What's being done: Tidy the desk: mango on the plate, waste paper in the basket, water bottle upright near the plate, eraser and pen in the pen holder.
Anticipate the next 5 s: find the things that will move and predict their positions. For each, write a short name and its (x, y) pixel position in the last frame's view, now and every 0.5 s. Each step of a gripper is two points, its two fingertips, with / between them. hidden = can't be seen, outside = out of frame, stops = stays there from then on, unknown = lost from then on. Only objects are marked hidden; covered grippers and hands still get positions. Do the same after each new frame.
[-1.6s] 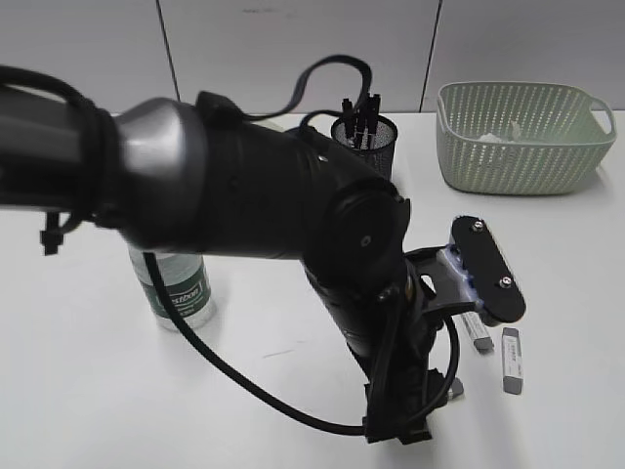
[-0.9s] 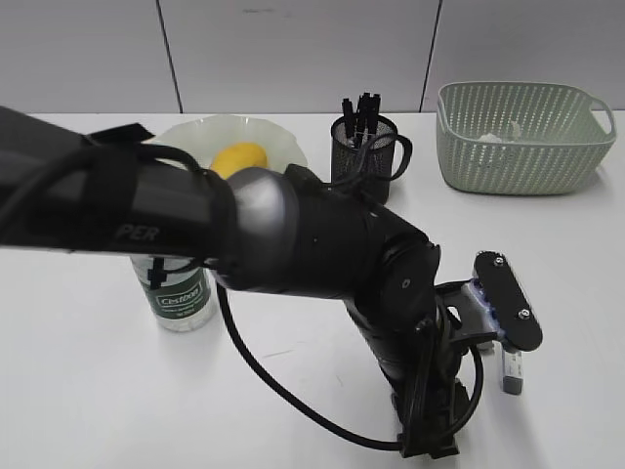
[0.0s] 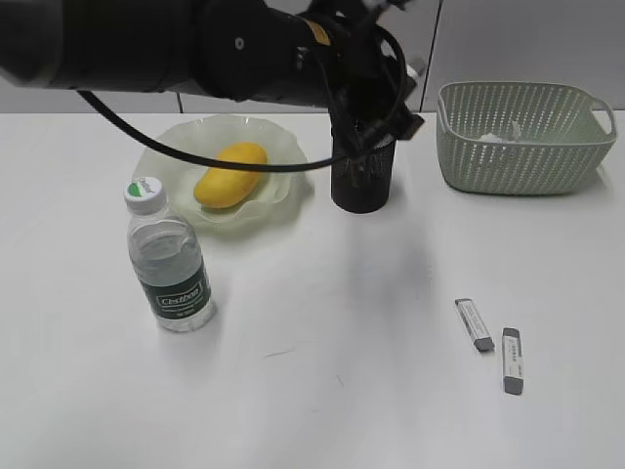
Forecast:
grey and white eraser: (402, 82) (393, 87) (384, 113) (374, 172) (371, 189) stops
robot's left gripper: (396, 81)/(406, 90) (389, 79)/(398, 87) (373, 78)/(388, 91) (360, 45)/(380, 57) (284, 34)/(311, 51) outside outside stops
robot's right gripper: outside outside outside outside outside outside outside outside (576, 324)/(620, 312) (495, 360)/(544, 349) (493, 352)/(530, 349)

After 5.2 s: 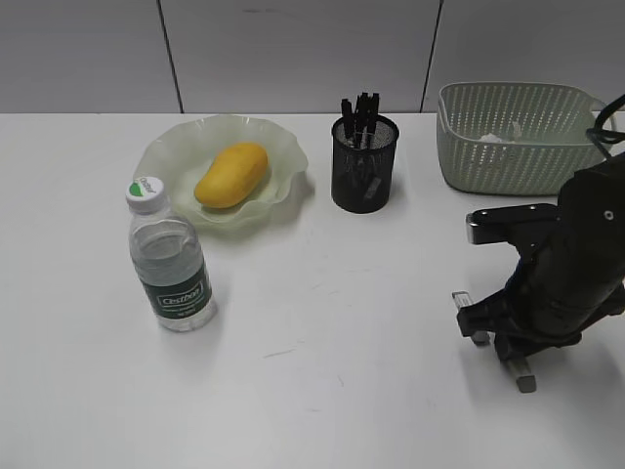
grey and white eraser: (517, 363) (525, 314) hidden hidden hidden (363, 182) (363, 182) (363, 182) hidden hidden hidden
robot's left gripper: outside outside outside outside outside outside outside (337, 95)/(362, 112) (446, 244)/(501, 263) (435, 288)/(488, 301) (454, 308)/(499, 321)
robot's right gripper: (505, 350)/(521, 348) (509, 297)/(525, 293) (382, 32)/(396, 29) (349, 88)/(378, 80) (471, 102)/(512, 87) outside outside stops

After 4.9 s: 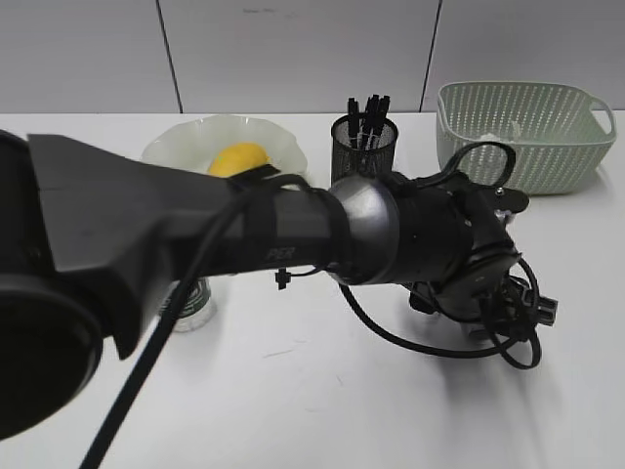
grey and white eraser: (470, 317) hidden hidden (400, 68) hidden hidden hidden hidden hidden hidden hidden
robot's left gripper: (449, 302)/(497, 315) (455, 304)/(468, 309) (408, 67)/(422, 69) (390, 70)/(401, 73) (368, 109)/(392, 118) (341, 31)/(368, 43) outside outside stops

